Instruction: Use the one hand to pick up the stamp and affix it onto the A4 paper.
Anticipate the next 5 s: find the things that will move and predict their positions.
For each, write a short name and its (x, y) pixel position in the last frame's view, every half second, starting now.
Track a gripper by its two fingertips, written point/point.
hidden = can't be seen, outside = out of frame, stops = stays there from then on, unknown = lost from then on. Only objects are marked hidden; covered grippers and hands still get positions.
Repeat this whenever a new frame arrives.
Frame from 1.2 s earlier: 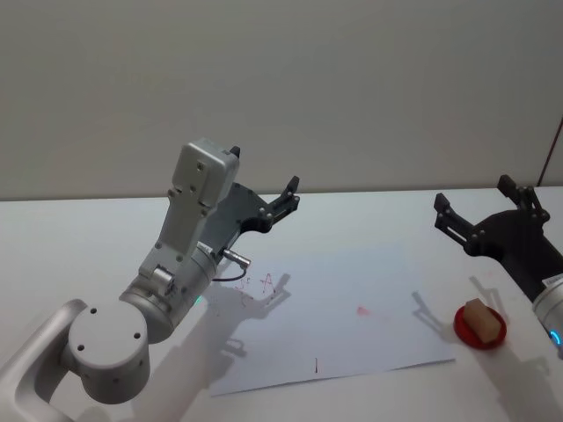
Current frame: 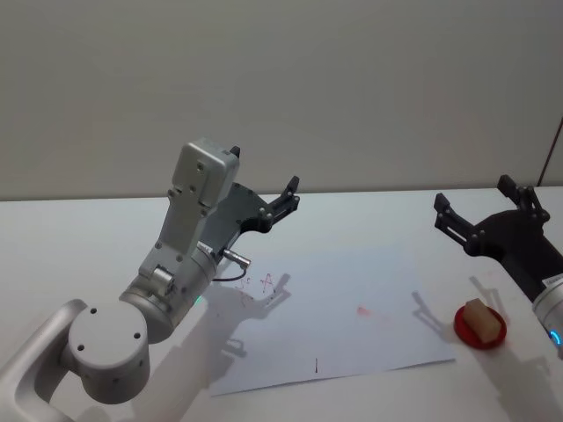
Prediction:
wooden block stamp: (481, 321) (481, 321) (481, 321) (481, 321) (481, 321) (481, 321) (480, 321) (476, 323) (460, 292) (415, 261) (397, 274)
robot's right gripper: (439, 202)/(498, 183) (442, 211)/(502, 193) (477, 259)/(538, 243) (480, 290)/(539, 274) (464, 318)/(520, 300) (453, 329)/(504, 311) (460, 328)/(486, 318) (467, 327)/(479, 322) (454, 298)/(467, 293) (406, 262)/(417, 255) (373, 279)/(382, 272)

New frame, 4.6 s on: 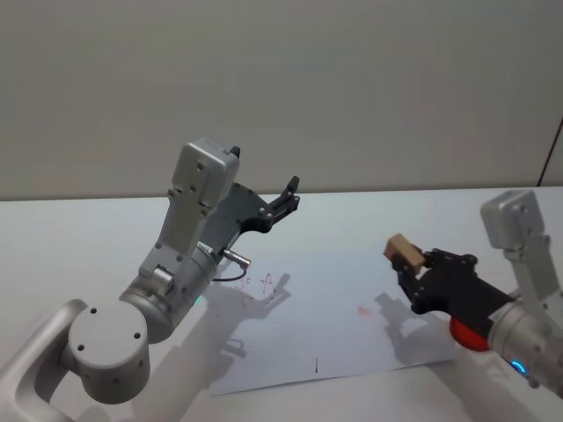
wooden block stamp: (405, 255) (396, 279) (386, 303) (380, 310) (380, 273) (417, 231) (465, 248) (491, 283) (500, 305) (489, 307) (484, 313)
robot's right gripper: (396, 261)/(407, 254) (372, 288)/(382, 281) (379, 321)/(388, 313) (375, 322)/(384, 315) (369, 284)/(379, 277) (410, 225)/(421, 219) (463, 255)/(475, 250) (488, 301)/(500, 296) (492, 312)/(504, 308) (480, 313)/(491, 308) (465, 318)/(492, 306)

